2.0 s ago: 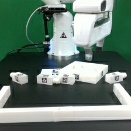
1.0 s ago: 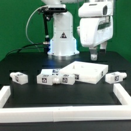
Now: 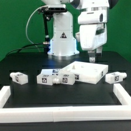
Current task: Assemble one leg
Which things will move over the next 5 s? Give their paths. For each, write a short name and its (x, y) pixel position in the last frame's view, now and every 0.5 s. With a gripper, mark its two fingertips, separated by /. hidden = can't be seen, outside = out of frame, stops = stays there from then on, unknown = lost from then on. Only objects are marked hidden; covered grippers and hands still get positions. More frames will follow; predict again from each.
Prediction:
white square tabletop: (84, 72) (84, 72) (84, 72) (84, 72) (84, 72) (84, 66) (83, 57) (82, 56) (87, 53) (87, 55) (87, 62)
gripper: (94, 61)/(98, 58) (87, 68)/(89, 65) (82, 72)/(85, 68) (81, 81)/(85, 75) (80, 80)/(83, 77) (80, 75)/(80, 74) (76, 62)/(77, 62) (75, 63)/(76, 62) (70, 58)/(71, 57) (62, 59)/(64, 59) (59, 63)/(60, 63)

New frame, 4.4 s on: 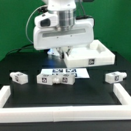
white square tabletop: (87, 54) (87, 61) (87, 67) (87, 74) (93, 86) (96, 93) (96, 97) (97, 98) stops
gripper: (66, 58)/(67, 57) (59, 63)/(60, 63) (59, 74)/(61, 74) (59, 78)/(61, 78) (65, 92)/(66, 92) (65, 98)/(67, 97) (66, 102)/(68, 102) (61, 90)/(75, 89) (62, 81)/(84, 81) (59, 72)/(80, 71) (58, 71)/(79, 70)

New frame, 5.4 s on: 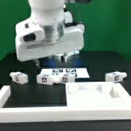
white table leg: (19, 78) (19, 78) (19, 78) (19, 78) (19, 78) (19, 78) (19, 78) (19, 78) (20, 78) (20, 78) (20, 74)
gripper: (41, 66)/(61, 62) (42, 68)/(60, 62) (29, 69)/(45, 63) (30, 71)/(44, 64) (22, 71)/(37, 65) (15, 72)/(30, 67) (13, 73)/(29, 68) (8, 76)/(24, 72) (13, 78)/(29, 76) (15, 79)/(28, 76) (18, 73)/(25, 72)

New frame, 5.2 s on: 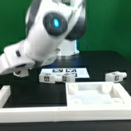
white table leg: (21, 72) (22, 66) (38, 58) (48, 52) (56, 48) (78, 49) (79, 51) (98, 62) (111, 70) (115, 74) (119, 83)
gripper: (19, 68)/(26, 67) (19, 64)/(27, 63) (35, 47)/(44, 45) (42, 46)/(51, 44) (50, 40)/(60, 40) (71, 41)/(82, 39) (71, 41)/(82, 40) (103, 58)/(114, 57) (103, 61)/(114, 59) (110, 65)/(120, 65) (114, 74)/(124, 73)

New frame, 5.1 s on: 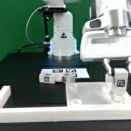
white table leg: (120, 85) (118, 89) (119, 90) (118, 90) (117, 90) stops
gripper: (114, 75)/(125, 75) (112, 80)/(123, 79) (113, 80)/(124, 80) (111, 78)/outside (102, 82)/(126, 80) (106, 83)/(121, 83) (108, 83)/(119, 84) (113, 84)/(119, 87) (107, 83)/(124, 88) (104, 81)/(127, 84) (106, 84)/outside

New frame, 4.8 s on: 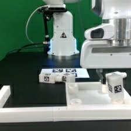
white table leg: (116, 90) (117, 91) (117, 91) (118, 91) stops
gripper: (105, 84)/(130, 84) (111, 84)/(125, 84) (114, 83)/(123, 85) (119, 84)/(123, 87) (110, 83)/(130, 87) (107, 84)/outside (110, 85)/(129, 87) (115, 84)/(124, 86) (115, 85)/(119, 87) (108, 83)/(128, 87) (106, 84)/outside

